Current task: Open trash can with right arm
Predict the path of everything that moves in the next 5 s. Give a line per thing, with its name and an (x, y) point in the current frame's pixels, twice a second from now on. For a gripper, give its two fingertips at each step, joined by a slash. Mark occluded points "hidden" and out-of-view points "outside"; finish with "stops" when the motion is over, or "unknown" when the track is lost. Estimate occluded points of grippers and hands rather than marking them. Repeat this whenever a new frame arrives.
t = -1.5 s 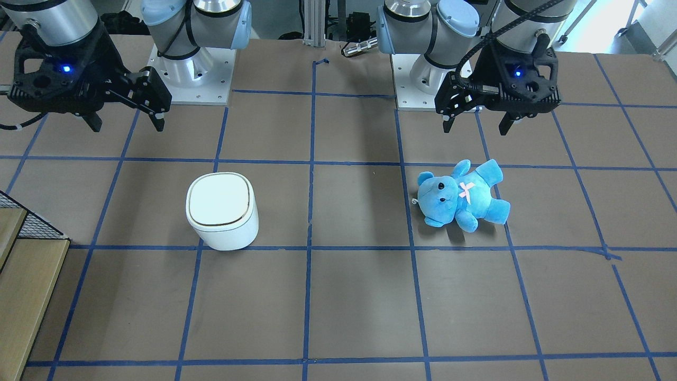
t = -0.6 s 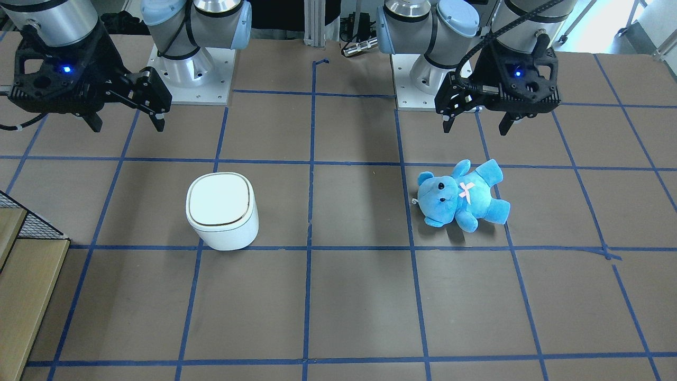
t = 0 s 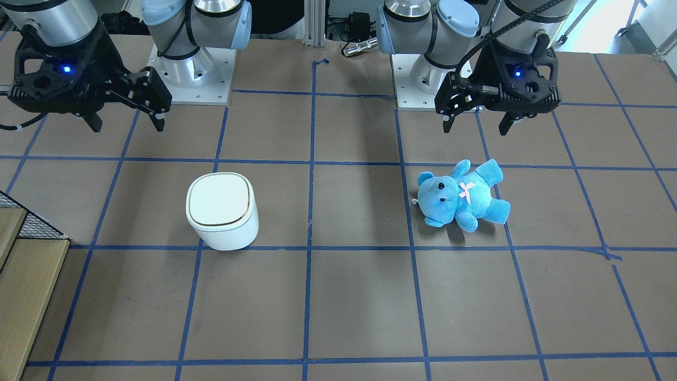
robot's right gripper: (160, 128)/(102, 128) (172, 129)/(115, 130) (215, 136)/(182, 136) (215, 141)/(215, 141) (202, 162)/(202, 162) (200, 179)/(200, 179) (197, 186)/(197, 186) (197, 189)/(197, 189) (200, 193)/(200, 193) (202, 199)/(202, 199) (203, 203)/(203, 203)

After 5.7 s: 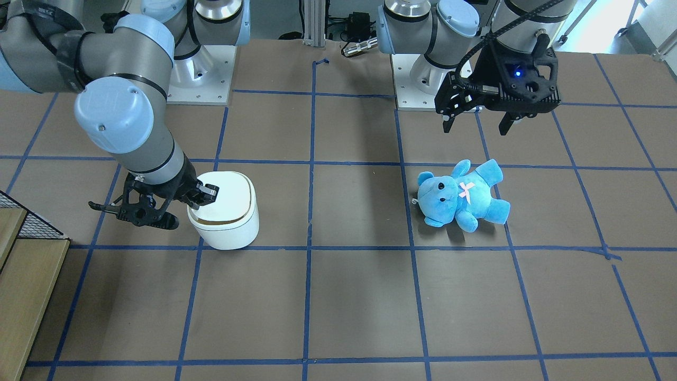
white trash can lid: (221, 196) (225, 191) (229, 186) stops
robot's right gripper: (196, 203)/(196, 203) (185, 179)/(185, 179) (157, 142)/(157, 142) (162, 160)/(115, 156) (163, 181)/(96, 186) (192, 190)/(132, 197) (191, 183)/(134, 187) (194, 168)/(139, 171) (193, 157)/(138, 159) (191, 155)/(136, 157) (188, 153)/(133, 154)

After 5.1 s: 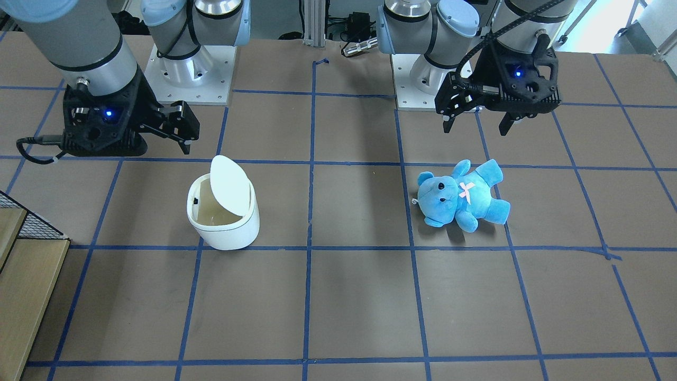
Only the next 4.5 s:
robot's right gripper: (186, 150)/(130, 151) (179, 133)/(121, 131) (179, 132)/(121, 130) (179, 138)/(121, 136) (182, 141)/(125, 139) (192, 142)/(136, 141) (191, 141)/(135, 139) (194, 134)/(139, 132) stops

